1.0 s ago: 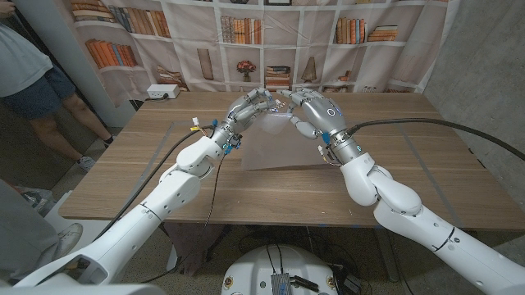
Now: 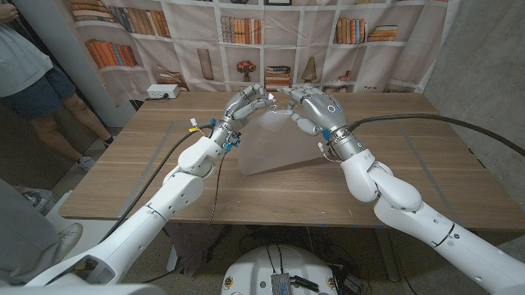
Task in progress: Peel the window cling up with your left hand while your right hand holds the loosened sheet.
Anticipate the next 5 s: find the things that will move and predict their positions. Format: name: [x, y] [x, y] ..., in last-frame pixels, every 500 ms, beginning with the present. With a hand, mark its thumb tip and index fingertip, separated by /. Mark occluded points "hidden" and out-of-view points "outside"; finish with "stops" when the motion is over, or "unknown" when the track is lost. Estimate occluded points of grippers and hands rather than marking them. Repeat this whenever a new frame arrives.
clear window cling: [279, 139] [272, 140] [265, 141] [262, 136] [261, 130] [260, 124] [258, 119] [256, 115] [254, 111] [252, 110] [251, 107]
frosted white backing sheet: [280, 141] [273, 141] [266, 142] [265, 137] [264, 130] [264, 124] [266, 120] [268, 116] [272, 113] [277, 112] [284, 110]
left robot hand: [273, 102]/[269, 98] [262, 103]/[258, 99] [251, 104]/[247, 100] [246, 103]/[242, 99] [243, 101]/[240, 97] [240, 99]/[237, 95] [234, 97]/[230, 93] [227, 94]/[223, 90] [221, 92]/[217, 88] [218, 91]/[213, 87] [215, 90]/[210, 86]
right robot hand: [290, 114]/[278, 89] [290, 113]/[277, 88] [289, 112]/[277, 86] [292, 111]/[281, 86] [297, 110]/[286, 86] [302, 109]/[292, 86] [307, 109]/[297, 85] [312, 110]/[303, 85] [318, 109]/[310, 84] [325, 109]/[319, 84] [332, 111]/[328, 86]

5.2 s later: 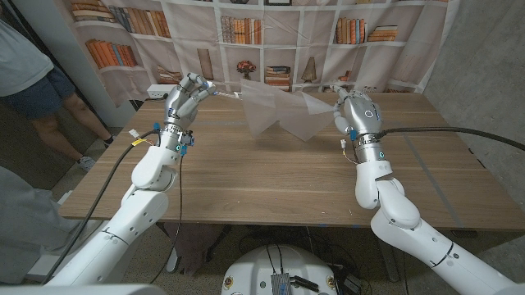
clear window cling: [251, 106] [250, 102] [246, 102] [241, 102] [247, 116] [243, 117] [235, 113] [223, 110] [208, 110] [193, 110] [184, 111]
frosted white backing sheet: [287, 110] [296, 108] [304, 109] [311, 113] [321, 134] [326, 151] [329, 153] [332, 154] stops
left robot hand: [214, 89]/[209, 85] [211, 89]/[206, 85] [206, 87]/[201, 84] [200, 86]/[195, 82] [194, 85]/[189, 81] [188, 84]/[183, 80] [179, 83]/[174, 79] [167, 81]/[163, 77] [160, 80]/[155, 76] [152, 80]/[147, 75] [147, 79]/[143, 75]
right robot hand: [336, 111]/[332, 87] [344, 113]/[342, 88] [352, 115]/[352, 90] [359, 118]/[361, 94] [365, 122]/[368, 100] [370, 127]/[374, 105] [374, 131]/[379, 109] [377, 135]/[383, 113] [379, 137]/[386, 116] [381, 139]/[389, 118] [382, 141]/[390, 120]

